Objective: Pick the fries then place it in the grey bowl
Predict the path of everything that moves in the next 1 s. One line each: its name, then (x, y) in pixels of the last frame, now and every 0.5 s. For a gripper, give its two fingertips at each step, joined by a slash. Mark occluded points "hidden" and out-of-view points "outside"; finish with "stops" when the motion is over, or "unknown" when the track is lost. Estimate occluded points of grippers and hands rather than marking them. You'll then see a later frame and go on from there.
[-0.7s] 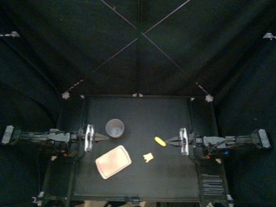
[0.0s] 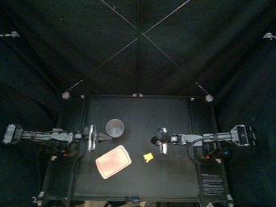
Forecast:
right gripper: (151, 140)/(151, 142) (142, 138)/(144, 150) (147, 144)/(149, 159)

